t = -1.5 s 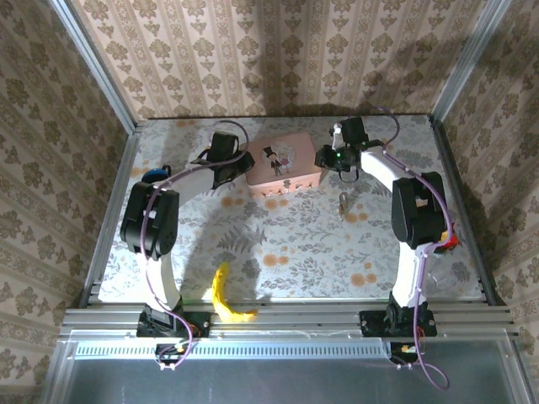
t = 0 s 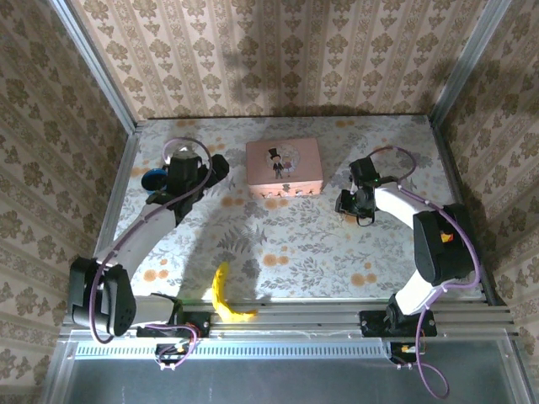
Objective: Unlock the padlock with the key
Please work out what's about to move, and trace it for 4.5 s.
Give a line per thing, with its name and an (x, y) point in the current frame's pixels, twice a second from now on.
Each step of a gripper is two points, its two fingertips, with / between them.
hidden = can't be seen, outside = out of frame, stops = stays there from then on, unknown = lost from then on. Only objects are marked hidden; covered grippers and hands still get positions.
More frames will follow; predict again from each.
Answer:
robot's left gripper: (197, 179)/(220, 163) (193, 182)/(216, 166) (192, 183)/(215, 166) (157, 202)/(184, 187) (152, 203)/(182, 194) (152, 198)/(182, 194) (161, 192)/(189, 191) (166, 189)/(194, 191) stops
robot's right gripper: (340, 210)/(350, 212) (331, 208)/(338, 209) (325, 203)/(333, 204) (351, 194)/(369, 197) (363, 172)/(394, 177) (369, 171)/(399, 174) (364, 172)/(395, 171) (367, 189)/(396, 190) (353, 190)/(380, 186) (353, 190)/(380, 186)

